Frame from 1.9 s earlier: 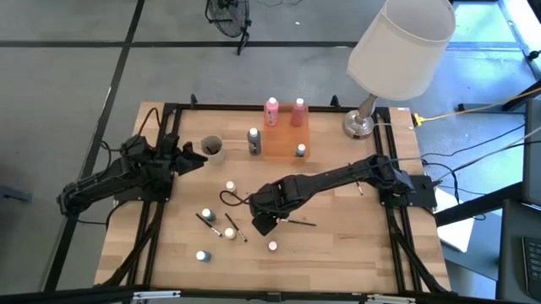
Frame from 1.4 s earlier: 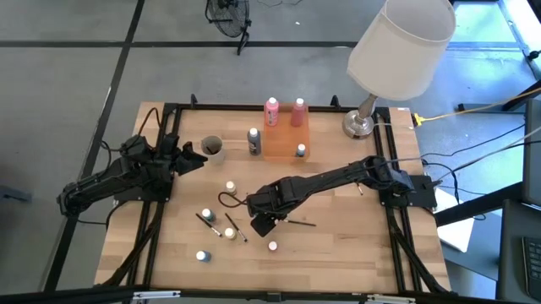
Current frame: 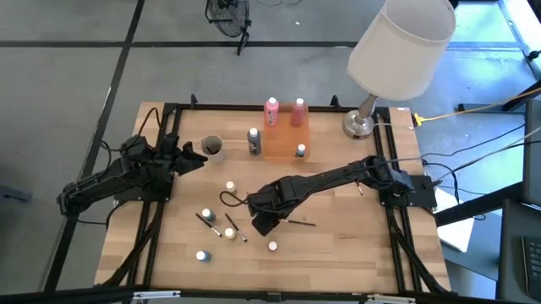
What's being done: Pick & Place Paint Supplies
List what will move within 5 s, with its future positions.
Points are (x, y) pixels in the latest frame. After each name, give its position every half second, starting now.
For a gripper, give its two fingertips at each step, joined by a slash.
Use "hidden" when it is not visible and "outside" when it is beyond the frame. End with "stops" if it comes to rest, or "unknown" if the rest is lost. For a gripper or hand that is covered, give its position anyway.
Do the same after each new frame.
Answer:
robot's right gripper: (273, 221)/(278, 217) (276, 224)/(281, 220) (280, 216)/(285, 211) (280, 193)/(286, 188) (280, 166)/(284, 161) (285, 142)/(289, 137) (292, 148)/(296, 143) (289, 149)/(293, 144) (287, 150)/(291, 145) (286, 152)/(289, 147) (285, 157)/(288, 152)

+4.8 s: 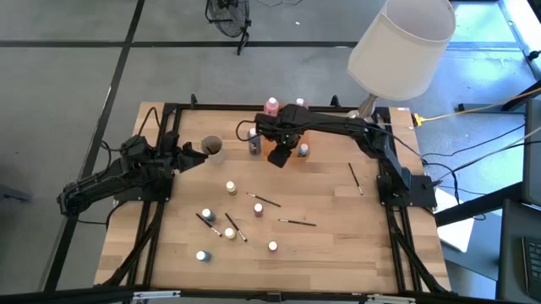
robot's right gripper: (285, 154)/(289, 149) (285, 157)/(288, 152) (286, 156)/(289, 151) (289, 159)/(292, 154) (288, 161)/(291, 156) (287, 166)/(292, 155) (284, 165)/(290, 154) (280, 154)/(287, 141) (283, 193)/(289, 180) (288, 207)/(298, 195) (320, 213)/(328, 202)

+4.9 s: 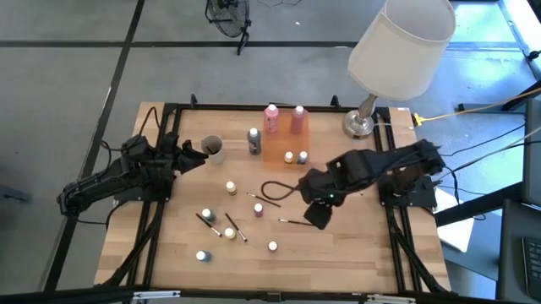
robot's left gripper: (209, 157)/(206, 162) (209, 156)/(206, 161) (209, 154)/(206, 159) (208, 146)/(207, 151) (209, 146)/(208, 151) (209, 149)/(208, 154) (209, 147)/(208, 152) stops
robot's right gripper: (318, 213)/(326, 202) (311, 211)/(317, 199) (313, 213)/(321, 201) (319, 212)/(327, 201) (318, 210)/(325, 198) (332, 190)/(340, 179) (353, 191)/(362, 182) (356, 198)/(366, 192) (358, 202)/(368, 198) (354, 200)/(365, 199) (350, 198)/(361, 199)

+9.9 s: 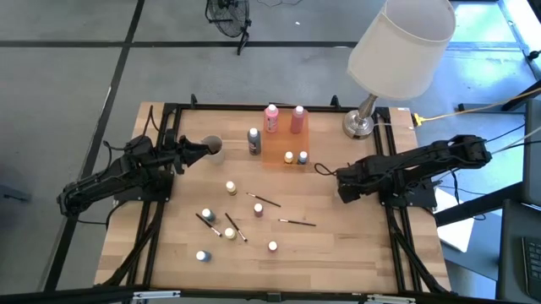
black paintbrush: (355, 179) (355, 179) (355, 179) (355, 179) (354, 179) (353, 179) (348, 177) (331, 174) (304, 171) (277, 168) (262, 154)
robot's left gripper: (209, 147)/(209, 151) (209, 147)/(209, 151) (209, 147)/(209, 151) (209, 147)/(209, 151) (209, 147)/(209, 151) (209, 148)/(209, 152) (209, 148)/(209, 152) (208, 148)/(207, 152) (173, 128)/(170, 139) (189, 116)/(189, 129) (204, 93)/(208, 107)
robot's right gripper: (356, 197)/(366, 194) (356, 198)/(364, 194) (356, 198)/(363, 195) (356, 196)/(361, 195) (357, 195)/(359, 194) (357, 196)/(358, 196) (350, 194)/(350, 194) (333, 199)/(333, 199) (311, 189)/(311, 189) (285, 198)/(285, 198) (268, 183)/(268, 183)

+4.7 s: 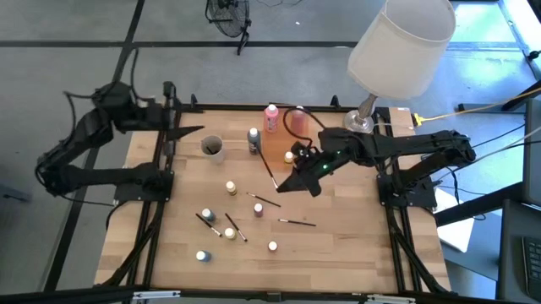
black paintbrush: (266, 166) (260, 145) (257, 137) (257, 137) (258, 138) (256, 138) (249, 139) stops
robot's left gripper: (205, 111)/(205, 125) (199, 85)/(204, 97) (216, 99)/(221, 108) (235, 114)/(237, 120) (234, 119)/(236, 125) (234, 122)/(236, 128) (236, 127)/(237, 132) (240, 135)/(240, 138) (245, 132)/(245, 135) (256, 132)/(255, 135) (257, 130)/(256, 133)
robot's right gripper: (277, 191)/(277, 191) (262, 174)/(262, 174) (260, 160)/(260, 160) (262, 161)/(262, 161) (262, 164)/(262, 164) (261, 163)/(261, 163) (255, 166)/(255, 166) (256, 165)/(256, 165) (256, 167)/(256, 167) stops

